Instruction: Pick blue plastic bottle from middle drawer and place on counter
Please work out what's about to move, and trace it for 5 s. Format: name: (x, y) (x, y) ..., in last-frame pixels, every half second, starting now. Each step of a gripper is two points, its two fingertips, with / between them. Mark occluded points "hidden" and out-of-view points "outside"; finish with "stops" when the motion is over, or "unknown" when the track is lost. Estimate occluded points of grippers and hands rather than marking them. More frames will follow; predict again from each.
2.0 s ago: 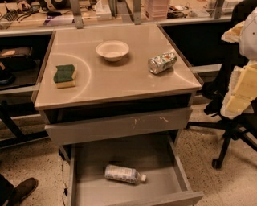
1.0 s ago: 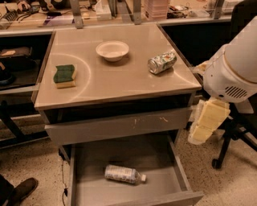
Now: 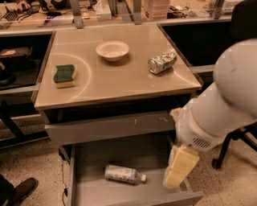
robot gripper: (169, 186)/(171, 113) (157, 201)/(159, 132) (150, 203)/(155, 136) (140, 200)/(147, 141) (134, 200)/(142, 143) (130, 198)/(140, 144) (128, 194)/(139, 145) (123, 194)/(135, 147) (120, 193)/(133, 149) (118, 193)/(131, 151) (116, 194)/(128, 153)

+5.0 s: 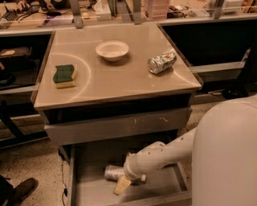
blue plastic bottle: (124, 174) (124, 174) (124, 174) (124, 174) (124, 176) (123, 178) (123, 179) (123, 178) (123, 173) (122, 164) (122, 159)
robot gripper: (116, 194)/(128, 153) (116, 194)/(128, 155) (115, 194)/(127, 156) (116, 194)/(126, 159) (117, 188)/(124, 163) (117, 185)/(122, 167) (117, 186)/(121, 169) (117, 184)/(121, 167) (116, 180)/(121, 163) (115, 171)/(119, 154) (114, 166)/(119, 149)

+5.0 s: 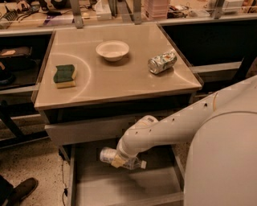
blue plastic bottle: (122, 159) (125, 155) (127, 151) (130, 146) (132, 138) (133, 129) (134, 117) (133, 101) (131, 88) (129, 78) (127, 73)
robot gripper: (114, 166)/(119, 149) (116, 163)/(121, 145) (118, 161)/(123, 141) (120, 157)/(125, 136) (122, 149)/(127, 128) (124, 140)/(128, 119) (124, 128)/(129, 107) (124, 111)/(128, 91) (122, 98)/(127, 79) (121, 87)/(125, 69) (119, 81)/(124, 63)

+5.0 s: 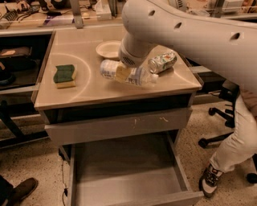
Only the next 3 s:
blue plastic bottle: (127, 73) (124, 72) (119, 72) (112, 72) (107, 74) stops
robot gripper: (119, 81)/(124, 63) (116, 79)/(120, 62) (110, 79)/(115, 62) (104, 79)/(109, 63) (99, 80)/(104, 64) (97, 80)/(102, 64) (97, 81)/(103, 63)

